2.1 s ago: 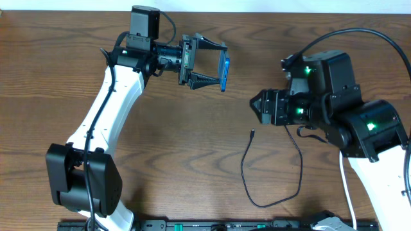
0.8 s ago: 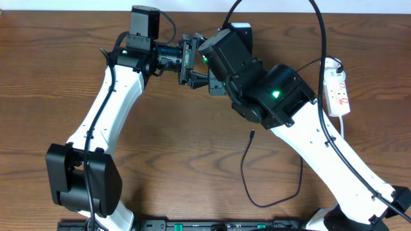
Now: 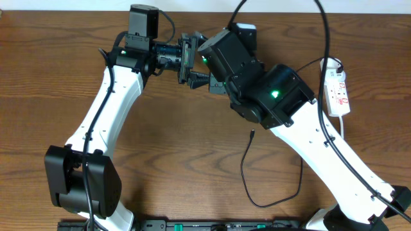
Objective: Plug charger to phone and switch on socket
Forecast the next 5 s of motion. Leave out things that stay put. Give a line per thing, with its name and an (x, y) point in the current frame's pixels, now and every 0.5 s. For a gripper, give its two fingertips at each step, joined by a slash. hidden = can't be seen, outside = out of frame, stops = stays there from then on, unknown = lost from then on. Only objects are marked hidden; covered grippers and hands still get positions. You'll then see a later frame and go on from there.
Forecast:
blue smartphone: hidden hidden hidden (232, 59) (225, 58) (224, 57) (222, 54) (208, 54) (187, 57) (184, 58) (183, 58)
robot's left gripper: (221, 76)/(226, 46) (220, 77)/(225, 44) (222, 72)/(224, 50) (223, 67)/(224, 46) (223, 64)/(224, 49) (224, 57)/(224, 56) (222, 55)/(222, 53) (201, 43)/(201, 42) (182, 57)/(183, 57) stops
robot's right gripper: (231, 65)/(231, 65) (251, 49)/(251, 49) (248, 58)/(248, 58) (236, 61)/(236, 61) (233, 60)/(233, 60) (231, 54)/(232, 62) (241, 27)/(261, 62) (274, 72)/(310, 83) (253, 117)/(283, 121) (250, 132)/(265, 136) (249, 138)/(261, 142)

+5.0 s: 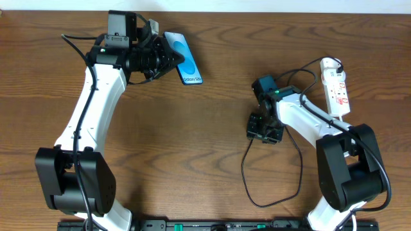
blue smartphone: (183, 58) (183, 58) (183, 58) (184, 57) (189, 49) (204, 30) (215, 26) (215, 26) (217, 28) (219, 30) (220, 31)
black charging cable: (283, 144) (283, 144) (283, 144) (282, 143) (281, 141) (275, 127) (274, 125) (270, 123) (267, 119) (263, 116) (259, 113)
robot's left gripper: (182, 58)/(182, 58) (182, 58)/(182, 58) (182, 58)/(182, 58) (182, 58)/(182, 58) (189, 47)/(190, 46) (202, 29)/(202, 29) (212, 26)/(212, 25) (211, 26)/(212, 26) (211, 27)/(211, 27) (217, 32)/(217, 31) (217, 32)/(217, 32)
robot's right gripper: (249, 138)/(261, 141) (249, 138)/(257, 141) (251, 139)/(256, 141) (252, 141)/(253, 141) (246, 135)/(246, 135) (239, 108)/(239, 108) (236, 107)/(236, 107) (228, 105)/(228, 105) (219, 101)/(219, 101) (218, 91)/(218, 91) (218, 88)/(218, 88)

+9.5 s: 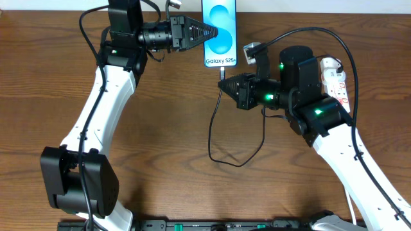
blue smartphone: (220, 30) (219, 30) (219, 31) (218, 30) (218, 30) (218, 30) (218, 30) (217, 30) (213, 37) (211, 59) (219, 80)
black charging cable: (259, 112) (259, 112) (259, 112) (259, 112) (259, 112) (259, 112) (259, 111) (259, 111) (258, 114) (257, 122) (260, 131)
robot's left gripper: (217, 31)/(217, 31) (217, 31)/(217, 31) (217, 32)/(217, 31) (216, 32)/(216, 32) (216, 32)/(216, 31) (216, 33)/(216, 33) (215, 32)/(215, 32) (214, 30)/(214, 30) (215, 33)/(215, 33) (205, 61)/(205, 60) (218, 90)/(219, 90)
robot's right gripper: (220, 84)/(220, 84) (220, 84)/(220, 84) (220, 84)/(220, 84) (218, 85)/(218, 85) (217, 84)/(217, 84) (217, 84)/(217, 84) (216, 81)/(216, 81) (216, 79)/(217, 79) (212, 80)/(227, 78) (245, 88)/(271, 95) (256, 93)/(286, 100)

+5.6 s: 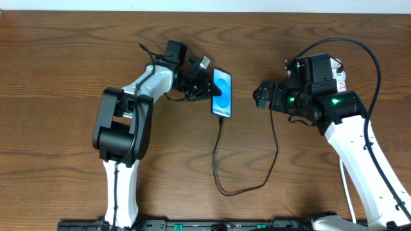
robot's left gripper: (221, 94)/(222, 94) (222, 96)/(223, 95) (219, 98)/(223, 96) (213, 99)/(222, 96) (202, 98)/(219, 93) (176, 94)/(202, 90) (139, 53)/(173, 47) stops
robot's right gripper: (255, 94)/(285, 101) (255, 94)/(284, 101) (255, 94)/(284, 101) (255, 96)/(284, 103) (259, 101)/(290, 107) (275, 107)/(306, 114) (341, 72)/(374, 88) (363, 81)/(388, 102) (350, 84)/(369, 106) stops

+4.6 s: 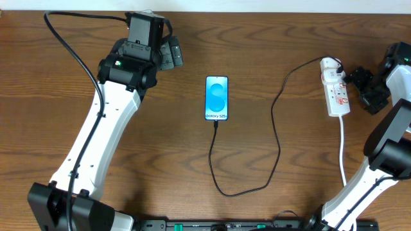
robot's right gripper: (348, 84)/(366, 106) (348, 84)/(366, 106) (345, 83)/(364, 106) (346, 84)/(364, 106) (345, 84)/(362, 106) (345, 86)/(362, 108) (341, 86)/(357, 109) (353, 90)/(372, 116) (342, 104)/(368, 128) (327, 136)/(355, 157) (326, 140)/(355, 161)

